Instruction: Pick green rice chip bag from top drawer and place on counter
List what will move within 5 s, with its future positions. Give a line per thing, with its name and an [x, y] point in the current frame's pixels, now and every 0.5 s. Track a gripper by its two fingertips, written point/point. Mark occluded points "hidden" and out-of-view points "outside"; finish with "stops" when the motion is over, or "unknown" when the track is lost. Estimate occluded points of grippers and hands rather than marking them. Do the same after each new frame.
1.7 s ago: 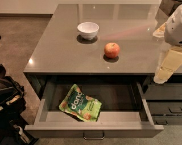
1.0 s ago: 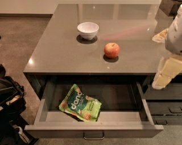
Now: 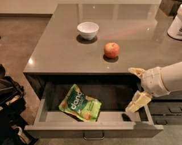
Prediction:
robot gripper: [129, 70]/[127, 111] [125, 77]/[121, 118] [120, 84]/[115, 125] [121, 85]/[115, 126] [117, 85]/[109, 125] [110, 82]/[102, 119] [102, 76]/[97, 110] [97, 74]/[92, 106] [95, 76]/[90, 110] [92, 79]/[89, 113] [89, 82]/[86, 115]

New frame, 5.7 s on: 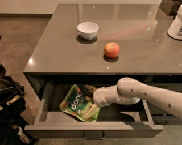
green rice chip bag: [80, 104] [81, 104] [81, 103] [81, 103] [81, 103] [85, 104] [93, 106] [100, 99] [102, 90] [88, 79] [73, 67]
gray drawer with metal handle: [94, 110] [94, 110] [94, 110] [94, 110] [94, 110] [94, 110] [94, 111] [94, 115] stops
robot gripper: [85, 86]/[84, 118] [86, 89]/[83, 117] [86, 92]/[81, 113] [85, 94]/[81, 110] [85, 94]/[81, 109] [89, 97]/[85, 109] [97, 99]/[94, 110] [104, 92]/[101, 102] [107, 82]/[104, 93] [91, 69]/[89, 81] [74, 56]/[74, 68]

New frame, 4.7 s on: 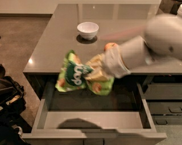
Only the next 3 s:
green rice chip bag: [84, 76] [66, 65] [46, 56] [51, 54] [62, 47] [69, 41] [70, 38]
robot gripper: [86, 65]/[84, 77] [67, 53]/[68, 65] [46, 44]/[48, 56] [51, 43]/[53, 54] [62, 35]/[64, 47] [69, 29]/[71, 40] [70, 27]/[72, 38]

